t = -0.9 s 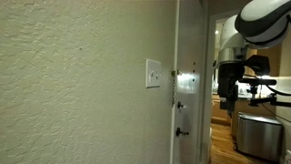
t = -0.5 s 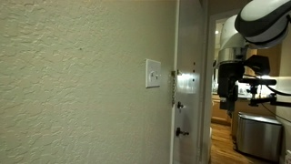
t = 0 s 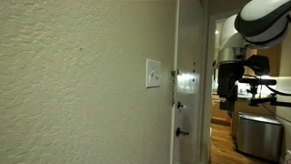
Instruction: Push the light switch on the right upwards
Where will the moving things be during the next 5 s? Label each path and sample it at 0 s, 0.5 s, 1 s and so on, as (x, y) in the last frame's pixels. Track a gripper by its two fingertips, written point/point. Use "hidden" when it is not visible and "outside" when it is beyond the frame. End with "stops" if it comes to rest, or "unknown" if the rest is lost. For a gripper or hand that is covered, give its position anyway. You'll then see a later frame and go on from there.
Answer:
black robot gripper: (230, 116)/(223, 109) (210, 111)/(215, 109) (189, 106)/(197, 104) (181, 101)/(189, 99) (176, 97)/(185, 95) (168, 89)/(177, 89) (161, 83)/(167, 83) (160, 80)/(164, 80) (158, 77)/(161, 78) (158, 75)/(161, 76) (162, 75)/(165, 76)

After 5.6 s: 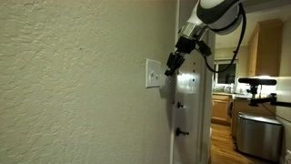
black robot gripper: (166, 75)/(170, 76) (160, 79)/(167, 79) (158, 78)/(164, 78) (158, 78)/(161, 78) (158, 78)/(160, 78) (159, 77)/(160, 77) (159, 76)/(160, 76) (159, 74)/(161, 74) (159, 74)/(161, 74) (166, 67)/(169, 67) (175, 70)/(178, 72)

